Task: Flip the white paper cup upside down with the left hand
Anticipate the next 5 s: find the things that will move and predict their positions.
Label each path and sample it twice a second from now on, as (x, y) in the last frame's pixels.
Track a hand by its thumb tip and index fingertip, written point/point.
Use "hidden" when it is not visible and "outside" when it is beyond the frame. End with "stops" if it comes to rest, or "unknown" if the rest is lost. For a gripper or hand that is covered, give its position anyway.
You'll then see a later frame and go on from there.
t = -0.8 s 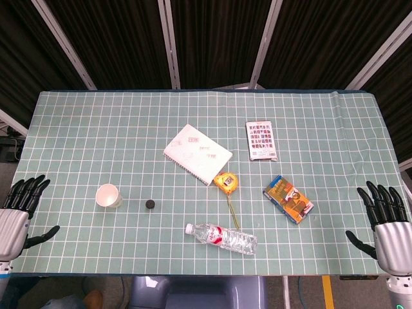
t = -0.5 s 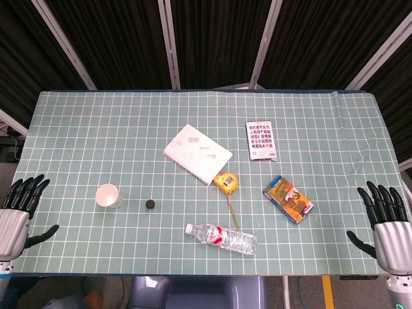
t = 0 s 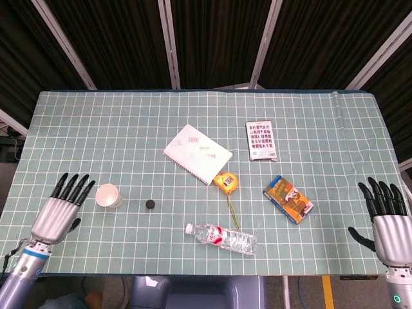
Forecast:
white paper cup: (109, 196) (109, 196) (109, 195) (113, 193) (115, 191) (115, 191) (117, 189) (116, 187) (116, 189) (121, 183) (145, 194)
left robot hand: (79, 220)/(94, 182) (108, 214)/(127, 187) (117, 208)/(132, 194) (111, 204)/(120, 187) (110, 200)/(114, 180) (113, 203)/(115, 161) (109, 206)/(129, 170) (120, 203)/(138, 177) (116, 199)/(129, 182) (127, 192)/(126, 173) (145, 202)/(145, 180)
right robot hand: (350, 229)/(360, 183) (355, 226)/(367, 181) (357, 224)/(371, 179) (356, 223)/(370, 178) (355, 223)/(367, 178) (354, 223)/(367, 178) (355, 223)/(368, 178) (359, 223)/(373, 177) stops

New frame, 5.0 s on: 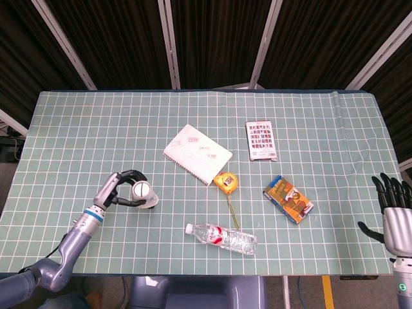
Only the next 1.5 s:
white paper cup: (145, 194) (149, 198) (153, 200) (153, 200)
left robot hand: (145, 202)/(145, 180) (149, 205)/(149, 183) (151, 211)/(148, 169) (126, 210)/(124, 162)

